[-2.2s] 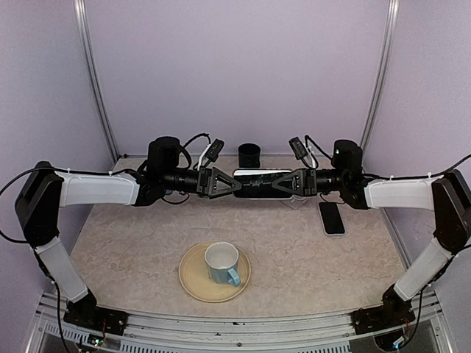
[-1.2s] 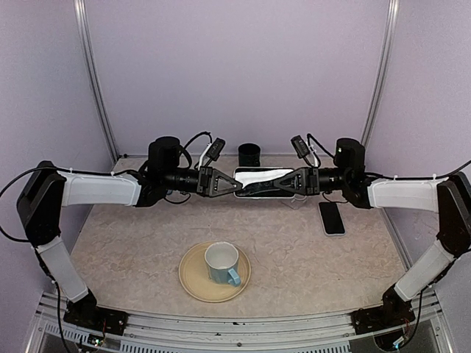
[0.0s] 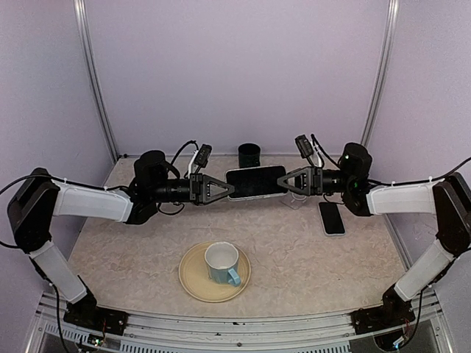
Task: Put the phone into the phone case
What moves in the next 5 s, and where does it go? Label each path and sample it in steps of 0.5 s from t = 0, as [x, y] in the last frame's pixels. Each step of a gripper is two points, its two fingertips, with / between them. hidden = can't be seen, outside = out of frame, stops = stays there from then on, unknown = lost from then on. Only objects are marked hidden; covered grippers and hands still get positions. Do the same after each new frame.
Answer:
black phone with pale rim: [257, 182] [255, 176] [253, 169] [252, 174] [251, 181] [251, 188] [251, 192] [251, 194] [252, 195] [252, 186] [240, 181]
robot's left gripper: [233, 189]/[233, 188] [232, 181]/[232, 180] [231, 179]/[232, 179] [227, 179]/[228, 176] [225, 178]/[227, 176] [231, 179]/[234, 179] [237, 187]/[239, 188] [240, 192]/[241, 193] [244, 196]/[244, 196] [243, 191]/[244, 191] [231, 186]/[232, 185]
robot's right gripper: [278, 182]/[274, 182] [272, 178]/[271, 178] [271, 175]/[270, 176] [270, 179]/[269, 180] [270, 184]/[270, 184] [271, 190]/[270, 191] [271, 192]/[270, 193] [272, 195]/[271, 195] [272, 195]/[271, 195] [271, 186]/[272, 186] [289, 182]/[304, 187]

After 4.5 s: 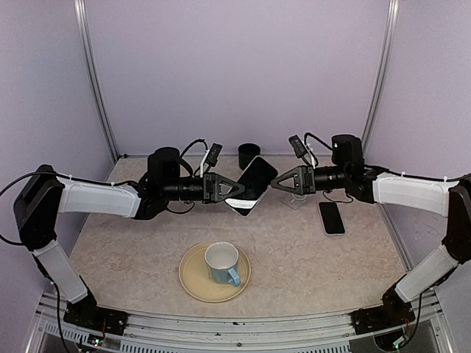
black phone with pale rim: [252, 185] [238, 180] [230, 179] [224, 176] [222, 174] [219, 179] [218, 175] [229, 177] [238, 175] [248, 173] [250, 171]
clear phone case: [299, 194] [299, 194] [299, 194] [299, 194] [285, 195] [262, 199] [257, 200] stops
robot's left gripper: [243, 189]/[243, 189] [229, 185]/[230, 184] [221, 184]/[222, 183] [215, 180]/[216, 179] [213, 178]/[214, 178] [211, 183]/[211, 183] [210, 178]/[211, 177] [224, 182]/[224, 181] [239, 179]/[239, 178] [243, 179]/[244, 179] [244, 177]/[244, 176]
robot's right gripper: [272, 183]/[275, 183] [290, 184]/[306, 189] [298, 184]/[319, 191] [296, 188]/[317, 194] [278, 189]/[299, 193] [255, 198]/[276, 201] [257, 193]/[276, 196] [266, 170]/[275, 171] [263, 168]/[264, 170] [255, 173]/[255, 176] [252, 172]/[252, 173]

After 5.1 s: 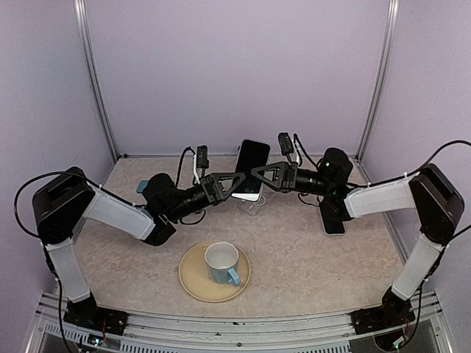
black phone with pale rim: [250, 170] [255, 168] [276, 182] [285, 206] [290, 212] [291, 215] [292, 217] stops
robot's left gripper: [243, 177]/[244, 175] [223, 176]/[227, 169] [195, 174]/[210, 168] [183, 178]/[201, 173] [183, 180]/[201, 174] [183, 181]/[202, 177] [185, 183]/[204, 179] [185, 184]/[204, 180] [185, 185]/[205, 181] [163, 171]/[186, 162] [140, 179]/[160, 164]
robot's right gripper: [252, 172]/[252, 173] [258, 169]/[259, 170] [279, 183]/[279, 183] [287, 206]/[288, 207] [291, 211]/[292, 212] [292, 214]/[293, 215] [292, 214]/[297, 217] [294, 215]/[302, 219] [298, 212]/[309, 215] [294, 196]/[307, 199] [277, 184]/[295, 184]

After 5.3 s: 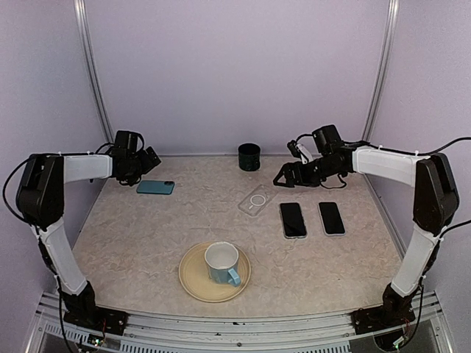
teal phone: [155, 188] [155, 188] [162, 188] [169, 188] [179, 188] [193, 188] [199, 187] stops
robot's left gripper: [138, 175]/[157, 160] [133, 184]/[151, 169] [136, 187]/[153, 173] [144, 184]/[161, 170] [162, 185]/[180, 173] [177, 192]/[195, 181] [175, 188]/[196, 182] [186, 157]/[205, 163] [192, 174]/[206, 184] [194, 178]/[206, 190] [193, 180]/[203, 192]
robot's right gripper: [274, 183]/[294, 183] [273, 183]/[293, 183] [272, 184]/[292, 183] [268, 181]/[287, 181] [254, 181]/[271, 181] [245, 184]/[261, 185] [247, 188]/[262, 187] [255, 183]/[270, 179] [256, 185]/[272, 181] stops

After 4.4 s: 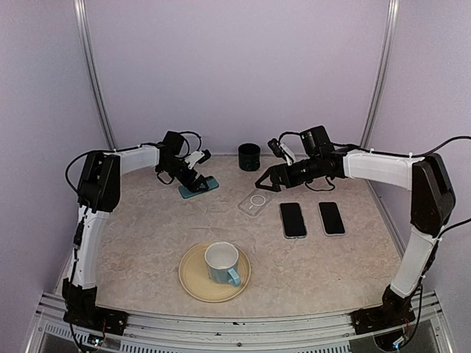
teal phone: [199, 187] [199, 187] [199, 187] [201, 188] [204, 189] [209, 193] [215, 198] stops
robot's left gripper: [195, 177]/[207, 189] [191, 180]/[202, 191] [194, 181]/[204, 193] [197, 183]/[204, 194] [202, 184]/[209, 195] [203, 186]/[210, 196] [210, 191]/[213, 195] [216, 186]/[225, 201] [218, 187]/[227, 204] [214, 192]/[222, 208] [211, 196]/[217, 208]
robot's right gripper: [256, 185]/[272, 182] [256, 187]/[272, 184] [256, 187]/[271, 184] [255, 186]/[270, 183] [251, 181]/[266, 179] [246, 182]/[260, 182] [243, 183]/[257, 185] [243, 185]/[257, 187] [245, 188]/[259, 189] stops

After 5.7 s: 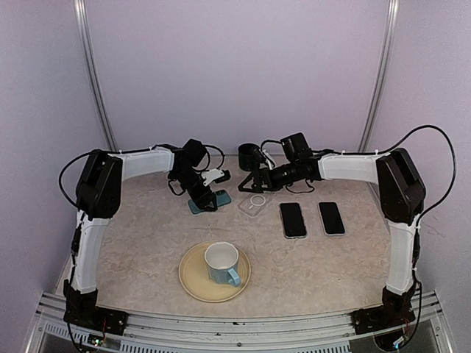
teal phone: [210, 201] [206, 196] [205, 194] [205, 196] [203, 199] [201, 201] [199, 201] [200, 202] [204, 204] [212, 207] [220, 210]
robot's left gripper: [208, 199]/[215, 210] [202, 195]/[210, 202] [192, 165]/[206, 170] [198, 177]/[212, 183] [206, 183]/[216, 189] [205, 192]/[219, 198] [175, 168]/[190, 168] [183, 184]/[196, 182] [187, 194]/[201, 193] [197, 201]/[211, 199] [202, 203]/[218, 201]
robot's right gripper: [239, 189]/[252, 188] [241, 192]/[249, 180] [239, 195]/[243, 176] [245, 202]/[249, 182] [246, 197]/[249, 175] [246, 198]/[248, 175] [242, 202]/[244, 178] [242, 204]/[244, 180] [241, 203]/[245, 179] [237, 212]/[243, 189] [229, 218]/[234, 197]

